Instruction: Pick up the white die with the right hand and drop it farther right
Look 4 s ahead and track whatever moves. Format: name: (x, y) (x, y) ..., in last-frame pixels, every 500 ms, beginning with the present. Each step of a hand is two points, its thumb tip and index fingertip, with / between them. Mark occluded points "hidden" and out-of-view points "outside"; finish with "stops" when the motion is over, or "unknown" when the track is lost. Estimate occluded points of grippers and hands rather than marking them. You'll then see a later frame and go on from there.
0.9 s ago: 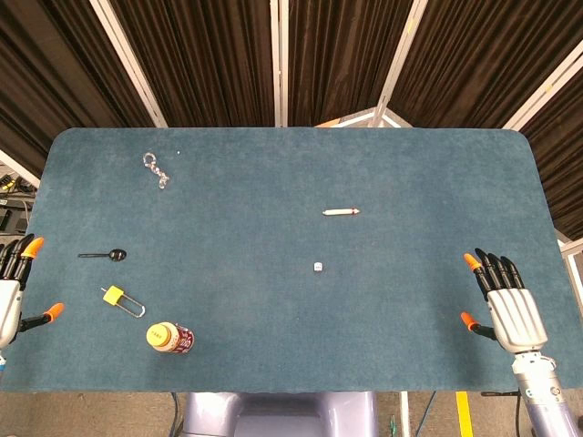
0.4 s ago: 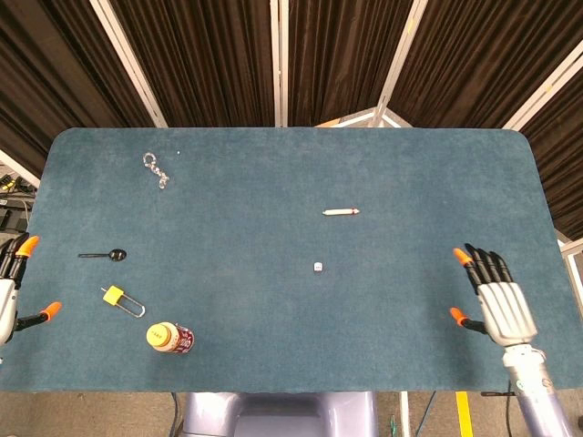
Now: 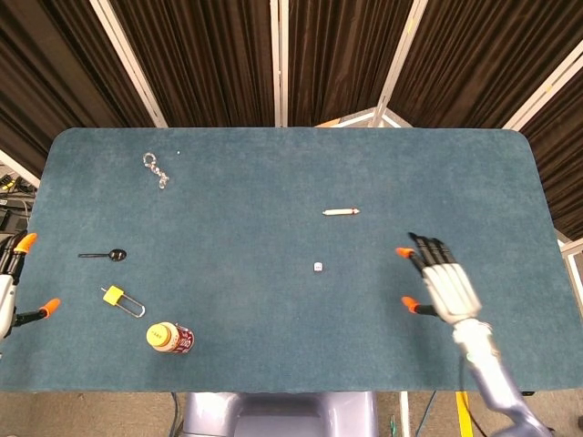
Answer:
white die: (318, 267) (318, 267) (318, 267) (318, 267) (318, 267) (318, 261) (374, 252) (386, 259) (392, 265)
right robot hand: (403, 298)/(396, 249) (352, 287)/(345, 253) (324, 277)/(319, 254) (320, 275)/(318, 257) (319, 272)/(318, 263) (320, 265)/(318, 256) (375, 256)/(375, 246) (402, 267)/(402, 239) (418, 275)/(418, 234)

